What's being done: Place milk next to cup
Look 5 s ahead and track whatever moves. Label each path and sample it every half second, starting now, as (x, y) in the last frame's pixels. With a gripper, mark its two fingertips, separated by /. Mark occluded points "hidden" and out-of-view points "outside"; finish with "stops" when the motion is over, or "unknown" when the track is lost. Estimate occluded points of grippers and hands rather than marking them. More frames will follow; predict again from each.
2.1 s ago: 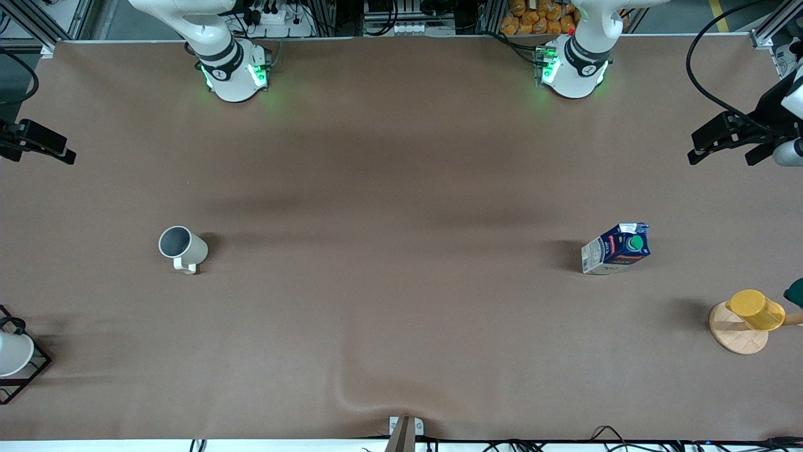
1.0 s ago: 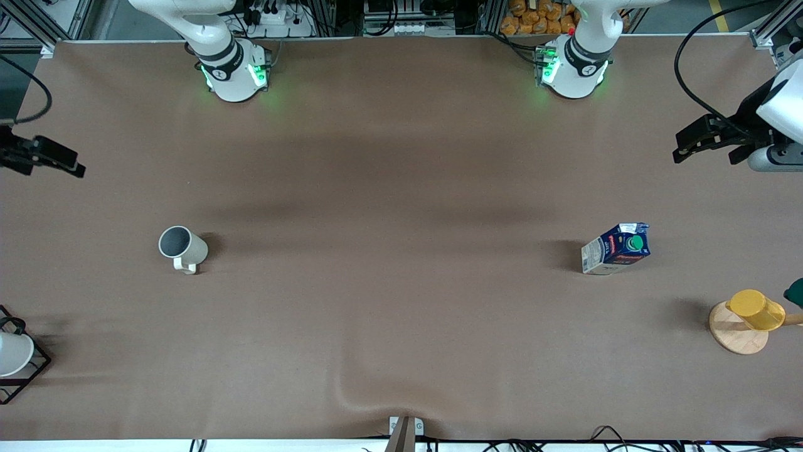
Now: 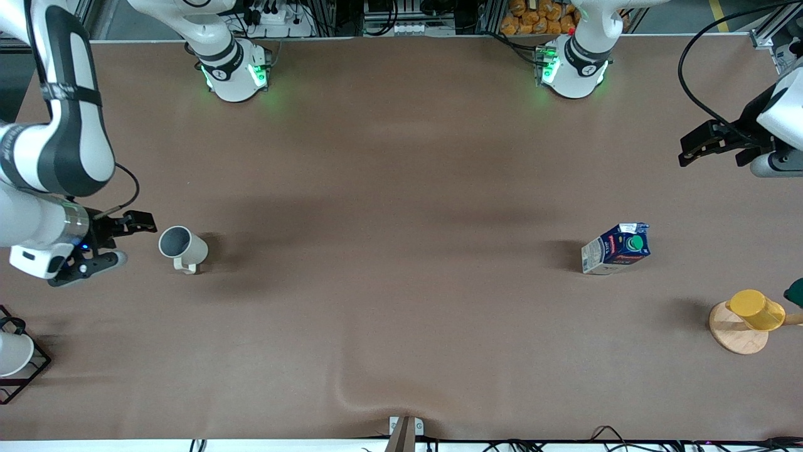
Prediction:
grey mug: (183, 249) (183, 249) (183, 249) (182, 247) (180, 245) (178, 243) (235, 258) (329, 269) (363, 262) (390, 253) (391, 252)
robot's left gripper: (682, 163)/(735, 162) (677, 177)/(727, 176) (646, 196)/(690, 193) (635, 223)/(678, 220) (610, 246)/(649, 242) (610, 246)/(649, 242) (605, 246)/(642, 242) (609, 247)/(638, 244) (617, 249)/(640, 247) (629, 249)/(653, 246) (624, 248)/(647, 244)
robot's right gripper: (114, 243)/(152, 228) (132, 246)/(166, 231) (140, 250)/(172, 232) (148, 258)/(176, 240) (164, 251)/(172, 247) (157, 245)/(158, 244) (211, 261)/(213, 260) (309, 272)/(310, 272) (370, 256)/(372, 256) (372, 252)/(383, 248) (347, 257)/(383, 246)

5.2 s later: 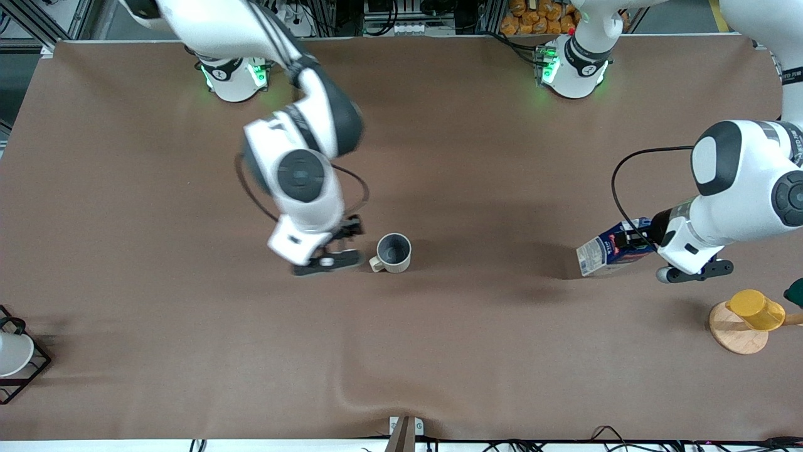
blue and white milk carton: (614, 247) (548, 227) (468, 195) (417, 183) (401, 195) stops
robot's left gripper: (617, 243)/(640, 240) (548, 223)/(571, 220) (457, 177)/(482, 177) (403, 169)/(426, 169) (390, 187)/(413, 185) (385, 191)/(414, 189) (385, 199)/(423, 194) (442, 203)/(483, 195) (538, 229)/(582, 224) (634, 237)/(679, 226) (665, 231)/(714, 223)
robot's right gripper: (308, 246)/(348, 237) (169, 240)/(217, 237) (85, 240)/(132, 235) (67, 219)/(112, 216) (23, 203)/(71, 203) (10, 184)/(59, 184) (13, 169)/(62, 171) (18, 162)/(69, 161) (25, 159)/(75, 161) stops

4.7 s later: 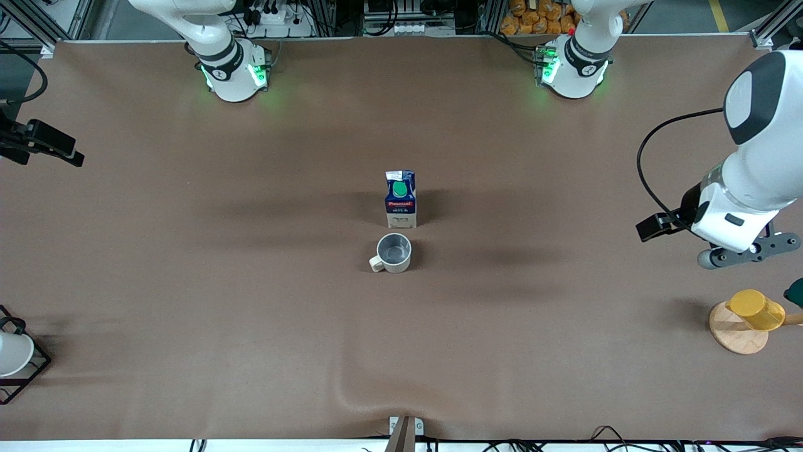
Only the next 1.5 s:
robot's left gripper: (644, 237)/(690, 226) (681, 226)/(730, 221) (710, 181)/(764, 179) (713, 160)/(768, 159)

